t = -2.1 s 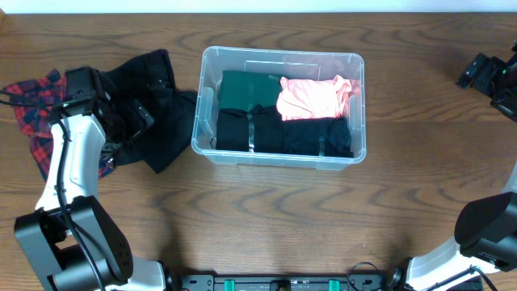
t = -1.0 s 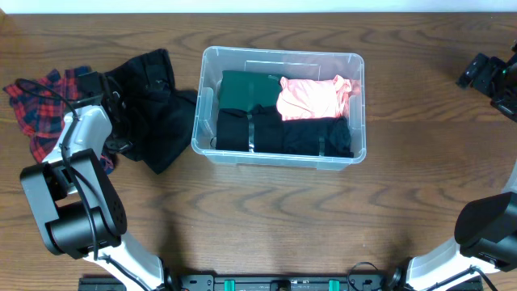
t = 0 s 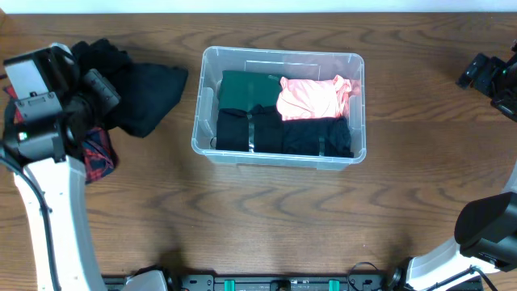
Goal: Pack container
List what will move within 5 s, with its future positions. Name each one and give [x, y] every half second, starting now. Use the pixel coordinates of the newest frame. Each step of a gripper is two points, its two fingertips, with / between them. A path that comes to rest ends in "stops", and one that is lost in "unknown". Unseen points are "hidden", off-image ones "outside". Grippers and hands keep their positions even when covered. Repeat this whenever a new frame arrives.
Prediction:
black garment: [129, 89] [195, 77] [259, 78] [278, 84] [286, 88] [284, 102] stops
robot's left gripper: [108, 83]/[108, 83] [183, 69]/[184, 68] [272, 69]/[273, 69] [300, 74]/[301, 74] [302, 72]/[321, 60] [299, 68]/[324, 60] [149, 91]/[185, 82] [91, 110]/[122, 99] [93, 132]/[120, 123] [74, 137]/[101, 125] [85, 133]/[87, 131]

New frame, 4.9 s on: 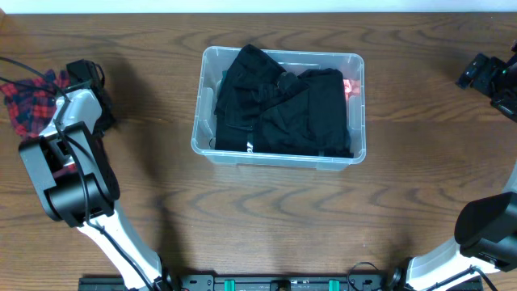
red and navy plaid shirt: [57, 127] [57, 128] [106, 66] [252, 47] [303, 102] [297, 117] [296, 120] [295, 120] stops
robot's left gripper: [82, 134]/[89, 130] [86, 129]/[87, 128] [76, 64]/[79, 63] [218, 60]/[220, 61] [275, 78]/[277, 80] [265, 80]/[283, 101] [284, 82]/[292, 91] [307, 117]/[307, 118] [309, 119]/[309, 119] [273, 87]/[306, 118] [214, 110]/[256, 138]

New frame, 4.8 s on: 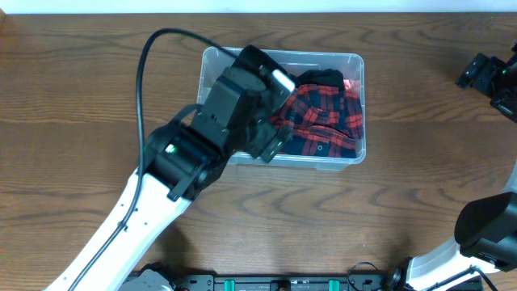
robot's left gripper: [247, 94]/[283, 127] [156, 114]/[208, 127] [101, 130]/[155, 127] [128, 151]/[175, 151] [135, 155]/[180, 158] [141, 158]/[184, 160] [146, 162]/[187, 163] stops
robot's right gripper: [462, 85]/[503, 111] [462, 85]/[503, 111] [462, 85]/[503, 111] [462, 85]/[503, 111] [462, 85]/[503, 111] [462, 85]/[503, 111] [462, 85]/[503, 111] [462, 85]/[503, 111] [462, 84]/[502, 111] [423, 66]/[473, 82] [390, 90]/[442, 85]

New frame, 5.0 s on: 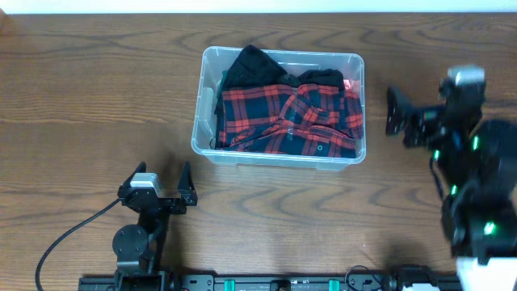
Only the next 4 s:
robot's right gripper: [390, 90]/[442, 85] [384, 139]/[432, 134] [377, 157]/[420, 154] [373, 163]/[415, 161] stops

